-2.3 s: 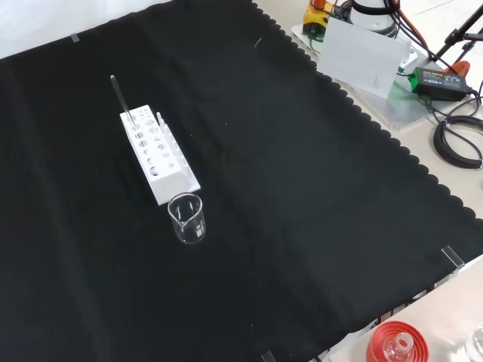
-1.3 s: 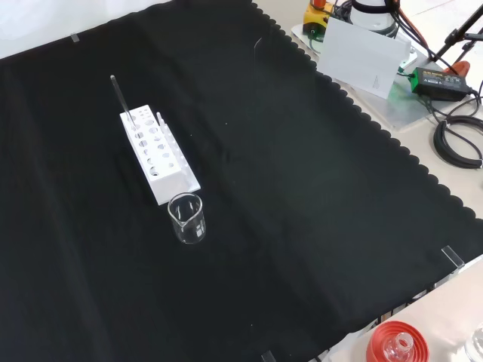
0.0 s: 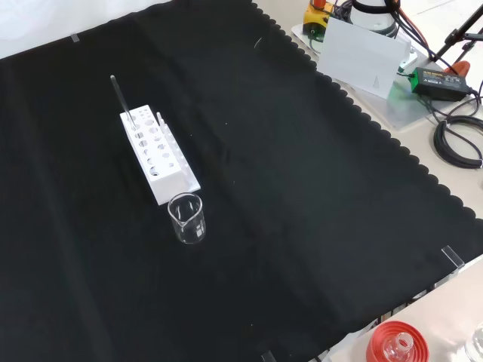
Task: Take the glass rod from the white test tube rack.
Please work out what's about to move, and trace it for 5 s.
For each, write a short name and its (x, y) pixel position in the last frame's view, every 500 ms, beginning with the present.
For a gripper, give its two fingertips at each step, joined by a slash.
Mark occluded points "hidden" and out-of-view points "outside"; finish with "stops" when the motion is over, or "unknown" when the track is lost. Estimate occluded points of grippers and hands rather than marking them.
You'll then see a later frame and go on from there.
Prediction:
black and white robot gripper: outside outside outside outside outside outside (95, 9)/(156, 15) (88, 36)/(147, 38) (80, 53)/(136, 52) (81, 74)/(132, 68) (88, 81)/(137, 74)

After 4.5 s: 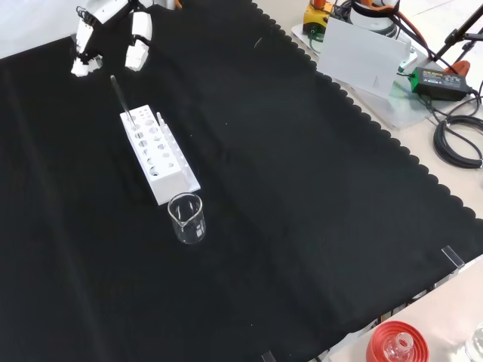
black and white robot gripper: (81, 74)/(132, 68) (88, 81)/(137, 74) (95, 89)/(141, 80) (100, 93)/(139, 84) (103, 95)/(136, 88) (103, 95)/(131, 89) (103, 93)/(131, 87) (104, 92)/(132, 86) (112, 89)/(133, 85) (115, 89)/(129, 86) (117, 84)/(127, 82)

